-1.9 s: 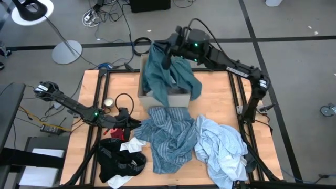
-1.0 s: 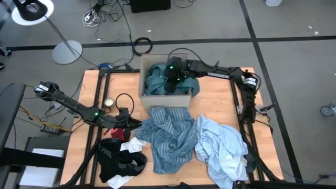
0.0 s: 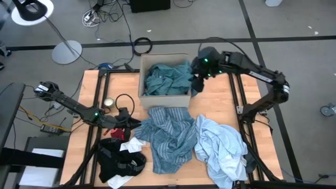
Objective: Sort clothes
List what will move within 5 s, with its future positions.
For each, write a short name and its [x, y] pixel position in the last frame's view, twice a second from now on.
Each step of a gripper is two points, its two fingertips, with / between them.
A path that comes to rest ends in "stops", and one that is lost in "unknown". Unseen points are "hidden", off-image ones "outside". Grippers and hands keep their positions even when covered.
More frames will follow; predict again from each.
robot's right gripper: [189, 81]/[191, 75] [198, 90]/[202, 85] [192, 86]/[194, 83] [189, 67]/[189, 67] [171, 65]/[171, 65] [151, 74]/[151, 74] [155, 83]/[155, 82] [164, 87]/[166, 84] [169, 75]/[172, 72] [194, 77]/[197, 73] [205, 94]/[208, 90]

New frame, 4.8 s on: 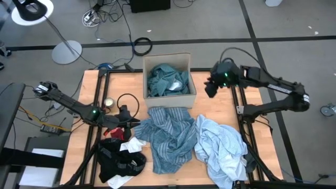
white sock: [133, 145] [133, 145] [133, 145] [133, 145] [133, 145] [133, 145] [131, 145] [139, 121] [150, 89] [158, 65] [154, 82]
robot's left gripper: [140, 121]/[140, 124] [136, 136]/[137, 137] [134, 142]/[134, 142] [134, 137]/[134, 137] [135, 136]/[138, 139] [133, 139]/[135, 142] [130, 140]/[130, 140] [132, 117]/[132, 117] [147, 76]/[147, 76] [153, 58]/[154, 59] [149, 77]/[150, 81]
robot's right gripper: [204, 84]/[207, 81] [200, 102]/[202, 99] [198, 103]/[200, 100] stops

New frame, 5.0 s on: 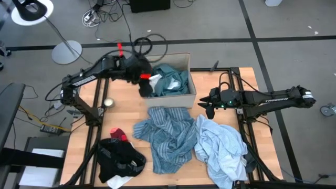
dark red sock: [118, 135] hidden hidden hidden hidden [128, 126] [137, 105] [148, 78] [154, 74] [153, 78] [153, 78]
robot's left gripper: [149, 77]/[150, 81] [141, 105]/[142, 109] [128, 123]/[130, 126] [121, 133]/[123, 135] [116, 132]/[118, 134] [126, 122]/[126, 122] [135, 104]/[135, 104] [140, 64]/[140, 64] [152, 67]/[153, 69] [140, 77]/[142, 80] [131, 110]/[133, 113]

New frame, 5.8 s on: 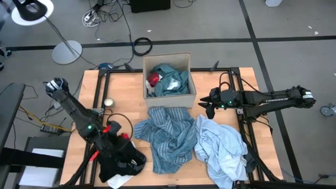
black underwear: [119, 159] [119, 159] [119, 159] [119, 159] [119, 159] [119, 159] [121, 153] [128, 132] [142, 97] [147, 71] [151, 69]
dark red sock: [123, 142] [123, 142] [123, 142] [123, 142] [123, 142] [123, 142] [122, 142] hidden [128, 129] [126, 125] [126, 125]
robot's left gripper: [122, 140]/[124, 141] [119, 142]/[121, 143] [120, 142]/[120, 142] [122, 140]/[122, 140] [123, 146]/[126, 148] [121, 147]/[122, 147] [121, 134]/[121, 134] [129, 106]/[129, 106] [138, 71]/[138, 71] [139, 32]/[139, 32] [154, 28]/[154, 28]

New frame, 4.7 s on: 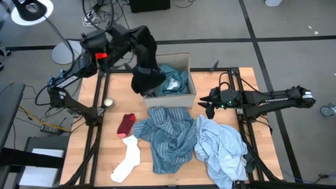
black underwear: [146, 64] [154, 72] [158, 76] [159, 79] [160, 82] stops
robot's left gripper: [144, 27]/[144, 27] [159, 36]/[159, 36] [166, 67]/[166, 67] [169, 83]/[171, 85] [168, 75]/[170, 78] [161, 70]/[164, 72] [158, 75]/[160, 78] [159, 87]/[161, 90] [163, 83]/[165, 86] [170, 74]/[172, 77] [164, 68]/[166, 72]

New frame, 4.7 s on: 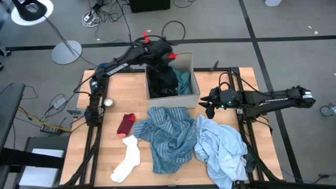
dark red sock: [126, 125] [126, 125] [126, 125] [126, 125] [127, 125] [131, 119] [149, 88] [166, 69] [172, 73] [170, 76] [170, 77]
robot's left gripper: [170, 71]/[172, 74] [155, 73]/[158, 77] [130, 96]/[133, 99] [130, 111]/[133, 113] [127, 117]/[129, 118] [133, 112]/[133, 112] [146, 78]/[146, 78] [165, 63]/[165, 63] [170, 66]/[172, 67] [156, 73]/[158, 76] [149, 90]/[150, 93]

